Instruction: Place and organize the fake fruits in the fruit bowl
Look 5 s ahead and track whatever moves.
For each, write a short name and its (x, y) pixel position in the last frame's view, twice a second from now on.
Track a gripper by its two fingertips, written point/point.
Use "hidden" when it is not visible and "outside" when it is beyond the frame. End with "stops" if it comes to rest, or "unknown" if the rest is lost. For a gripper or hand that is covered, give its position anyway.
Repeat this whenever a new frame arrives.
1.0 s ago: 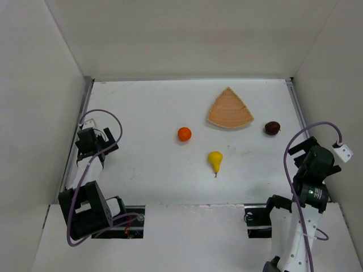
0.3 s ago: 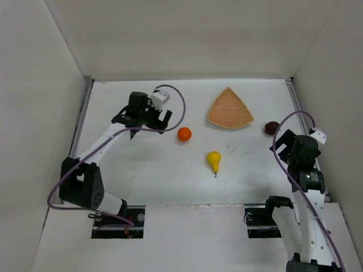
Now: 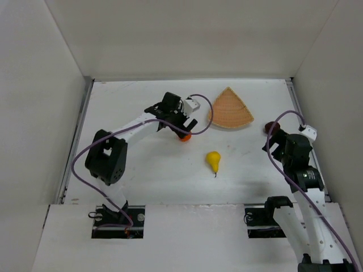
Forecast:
orange fruit: (184, 134) hidden (214, 100) hidden (232, 113) stops
yellow pear: (214, 162) (214, 162) (214, 162) (214, 162) (214, 162) (213, 159) (211, 146) (217, 103) (224, 114) stops
robot's left gripper: (176, 120)/(188, 134) (181, 129)/(187, 137) (210, 94)/(217, 104) (225, 105)/(233, 116) (214, 90)/(227, 103) (155, 95)/(172, 103) (141, 106)/(159, 110) (129, 109)/(147, 110) (128, 107)/(147, 108) (129, 108)/(147, 109) (133, 112)/(152, 114)
robot's right gripper: (268, 142)/(286, 152) (267, 142)/(285, 153) (265, 143)/(283, 153) (264, 142)/(282, 153) (230, 152)/(249, 153) (207, 167)/(223, 163) (209, 158)/(214, 156) (215, 103)/(220, 102) (214, 110)/(231, 110) (263, 113)/(280, 123) (265, 122)/(280, 134)

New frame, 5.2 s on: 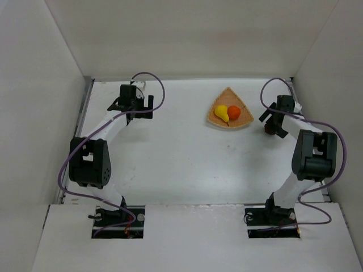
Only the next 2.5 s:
dark brown round fruit: (272, 128) (265, 114) (247, 101) (228, 101) stops
robot's left gripper: (132, 111)/(150, 113) (127, 107)/(146, 109) (127, 108)/(146, 109) (127, 108)/(146, 109) (107, 112)/(127, 110) (104, 113)/(123, 109)
robot's right gripper: (264, 122)/(277, 133) (264, 121)/(275, 129) (231, 84)/(244, 88) (224, 93)/(241, 97) (302, 105)/(317, 120) (301, 129)/(309, 147)

